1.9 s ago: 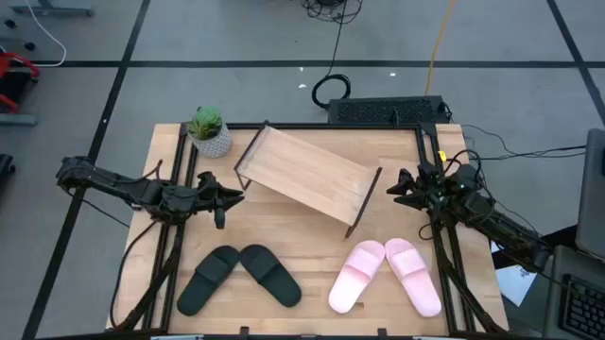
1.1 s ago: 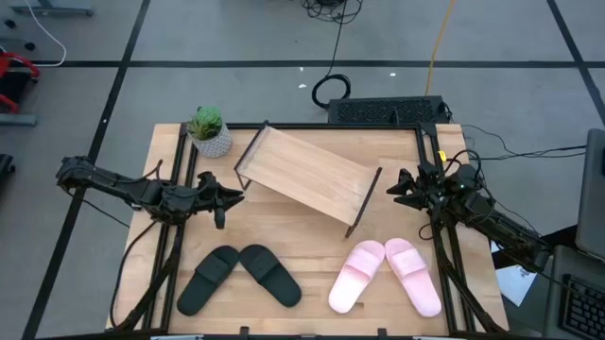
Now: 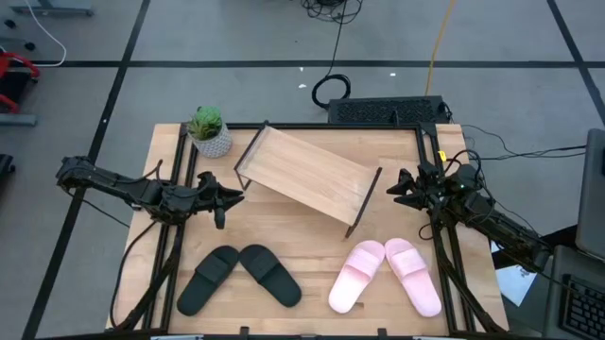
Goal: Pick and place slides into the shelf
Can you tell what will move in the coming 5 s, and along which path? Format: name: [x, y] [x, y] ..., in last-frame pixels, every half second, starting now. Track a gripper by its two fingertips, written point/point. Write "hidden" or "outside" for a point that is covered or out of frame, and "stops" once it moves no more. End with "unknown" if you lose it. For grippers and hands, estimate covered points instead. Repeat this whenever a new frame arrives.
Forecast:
robot's left gripper: [244, 193]/[245, 197] [244, 193]/[245, 197] [242, 187]/[244, 192] [247, 195]/[248, 200] [225, 240]/[221, 244] [224, 238]/[219, 244] [225, 232]/[221, 238] [231, 209]/[230, 215] [217, 246]/[218, 251] [200, 271]/[202, 276] [197, 272]/[199, 277]
robot's right gripper: [394, 201]/[387, 195] [394, 201]/[387, 194] [393, 198]/[387, 191] [447, 195]/[435, 184] [490, 207]/[480, 191] [474, 196]/[466, 180] [460, 193]/[451, 177] [471, 197]/[461, 181] [481, 198]/[472, 181] stops

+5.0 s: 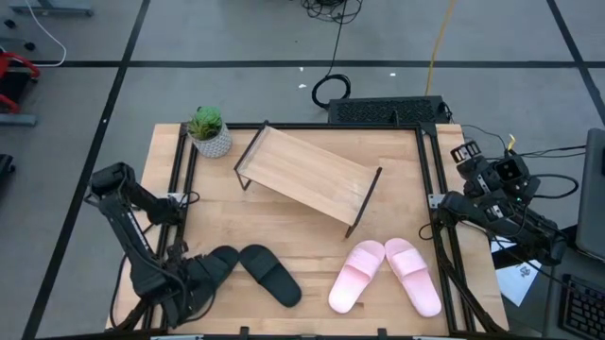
black slide sandal: [208, 280] [208, 279] [207, 278] [206, 278] [206, 278] [206, 278] [206, 277] [215, 272] [252, 199] [268, 159] [278, 135]
robot's left gripper: [197, 272]/[199, 277] [198, 271]/[200, 281] [202, 275]/[204, 289] [200, 272]/[202, 284] [205, 272]/[206, 285] [203, 265]/[204, 276] [205, 269]/[205, 270] [214, 257]/[214, 257] [248, 185]/[248, 185] [269, 123]/[269, 123] [275, 113]/[275, 113]
robot's right gripper: [483, 198]/[473, 181] [483, 197]/[473, 181] [483, 198]/[473, 181] [483, 198]/[473, 181] [483, 198]/[473, 181] [483, 198]/[473, 181] [483, 198]/[473, 181] [481, 197]/[470, 180] [477, 197]/[467, 181] [473, 196]/[463, 180] [464, 197]/[453, 181]

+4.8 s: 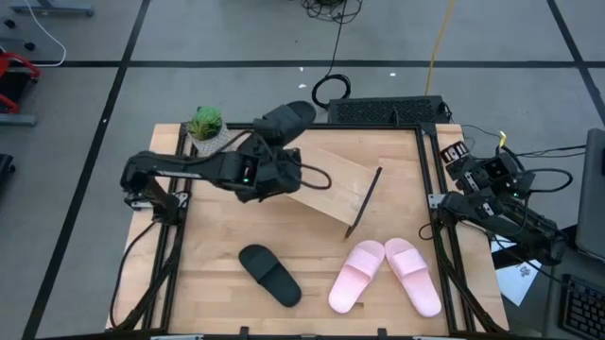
black slide sandal: [278, 134] [278, 138] [278, 141] [278, 144] [276, 144] [271, 149] [269, 151] [268, 151] stops
robot's left gripper: [277, 120]/[277, 120] [265, 101]/[265, 101] [263, 113]/[263, 113] [277, 128]/[277, 128] [276, 131]/[276, 131] [270, 136]/[270, 136] [267, 136]/[267, 136] [266, 138]/[266, 138] [267, 139]/[267, 139] [266, 143]/[266, 143] [266, 145]/[267, 147]

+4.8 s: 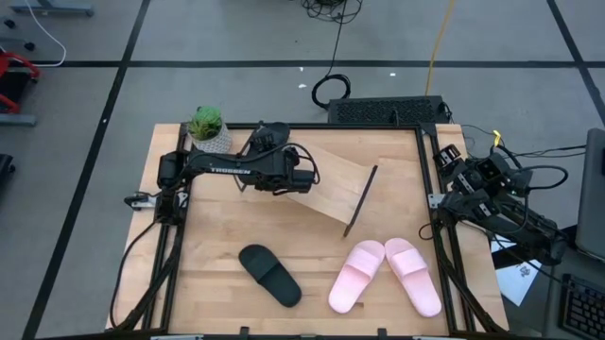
robot's left gripper: [266, 145]/[266, 146] [266, 144]/[267, 149] [267, 145]/[269, 154] [265, 144]/[267, 154] [266, 160]/[269, 172] [267, 227]/[268, 240] [271, 257]/[275, 269] [273, 271]/[279, 282] [270, 273]/[276, 283] [266, 271]/[273, 281] [258, 268]/[265, 278]

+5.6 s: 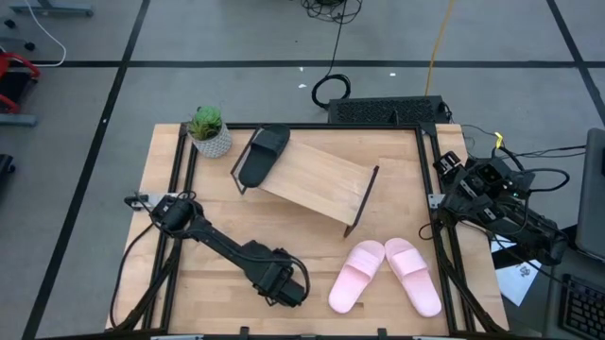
black slide sandal: [270, 275] [270, 275] [274, 277] [281, 279] [295, 274] [300, 248] [300, 199] [300, 170] [303, 170] [307, 170] [308, 174]
robot's left gripper: [259, 268]/[259, 268] [255, 264]/[255, 265] [266, 266]/[266, 266] [273, 267]/[273, 267] [289, 262]/[289, 262] [295, 231]/[295, 231] [297, 174]/[297, 174] [294, 155]/[294, 155] [301, 154]/[301, 154] [302, 155]/[302, 155] [306, 160]/[306, 160]

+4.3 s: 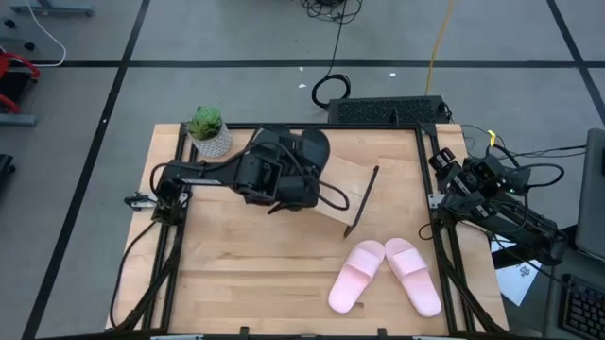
black slide sandal: [306, 169] [307, 172] [308, 176] [302, 178] [296, 172] [296, 166] [294, 167] [292, 168] [290, 168] stops
robot's left gripper: [302, 154]/[302, 154] [301, 156]/[301, 156] [313, 167]/[313, 167] [300, 162]/[300, 162] [295, 157]/[295, 157] [296, 151]/[296, 151] [294, 155]/[294, 155] [290, 153]/[290, 153] [289, 154]/[289, 154] [285, 154]/[285, 154] [282, 155]/[282, 155]

